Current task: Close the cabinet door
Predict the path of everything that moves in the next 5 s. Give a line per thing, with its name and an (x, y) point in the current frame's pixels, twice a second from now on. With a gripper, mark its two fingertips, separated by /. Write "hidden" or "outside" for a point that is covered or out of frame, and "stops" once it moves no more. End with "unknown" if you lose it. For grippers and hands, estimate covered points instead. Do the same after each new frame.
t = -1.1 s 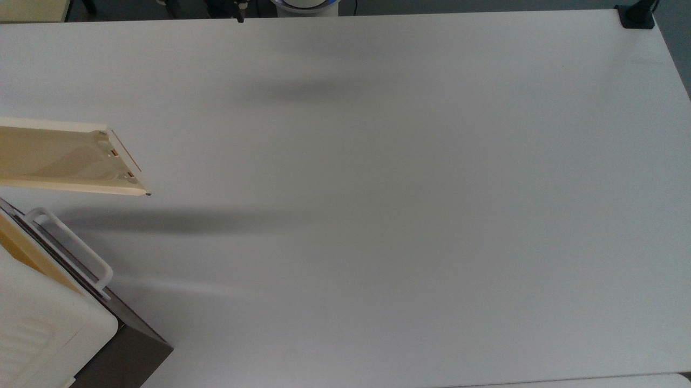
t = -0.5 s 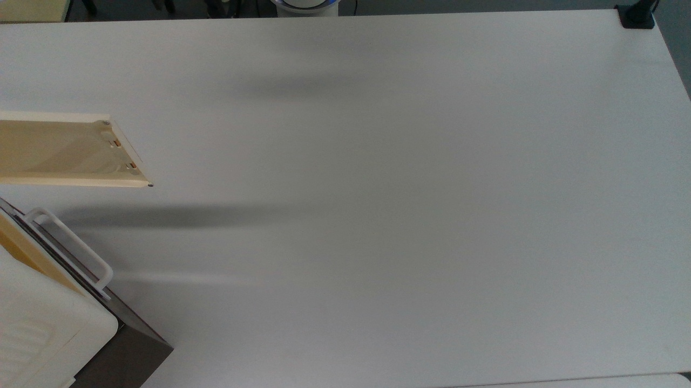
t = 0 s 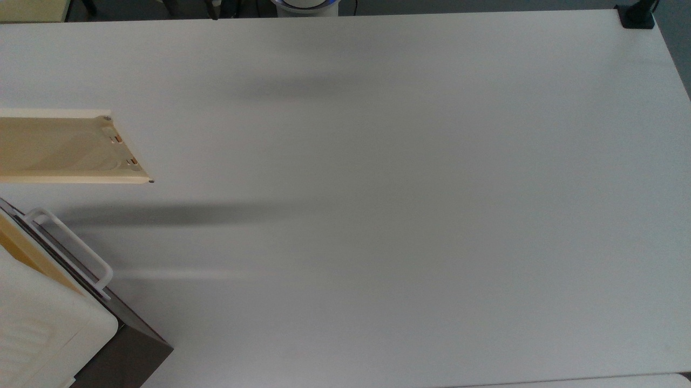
cream cabinet door: (66, 145) (66, 142) (66, 141) (65, 149) (61, 185) (55, 210) (48, 229) (43, 244) (36, 256) stops
gripper: (175, 17)/(216, 19) (170, 51)/(182, 51) (133, 107)/(144, 108) (106, 145)/(113, 146) (92, 189)/(99, 191) (79, 211)/(88, 214) (54, 223)/(65, 227) (22, 219)/(34, 223) outside outside outside/(2, 221)

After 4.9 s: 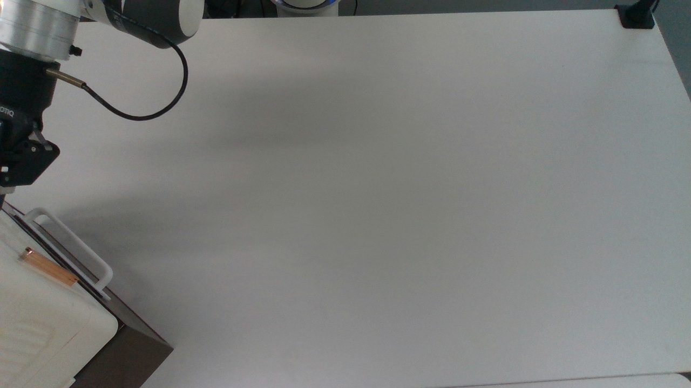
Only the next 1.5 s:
gripper: outside (103, 214)/(114, 217) (198, 109)/(209, 110) (209, 8)/(246, 9)

